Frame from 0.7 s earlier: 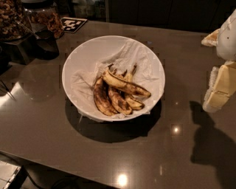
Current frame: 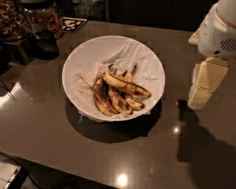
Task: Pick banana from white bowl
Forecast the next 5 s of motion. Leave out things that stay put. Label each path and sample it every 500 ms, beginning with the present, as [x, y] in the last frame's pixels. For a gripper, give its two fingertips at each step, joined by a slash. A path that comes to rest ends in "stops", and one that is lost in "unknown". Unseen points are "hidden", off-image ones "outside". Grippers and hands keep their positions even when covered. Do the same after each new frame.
robot gripper: [195, 106]/[190, 41] [174, 102]/[171, 40] [152, 97]/[153, 40] [135, 95]/[139, 42] [129, 100]/[137, 49] [125, 100]/[132, 51] [122, 98]/[128, 52] [119, 96]/[125, 53] [116, 94]/[121, 54] [116, 92]/[121, 60] [117, 89]/[122, 69]

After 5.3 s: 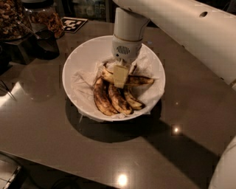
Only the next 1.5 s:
brown-spotted yellow banana: [125, 78] [133, 75] [140, 71] [145, 69]
robot gripper: [119, 87]/[122, 73] [127, 85]/[130, 70] [135, 83]/[139, 68] [140, 82]/[145, 66]

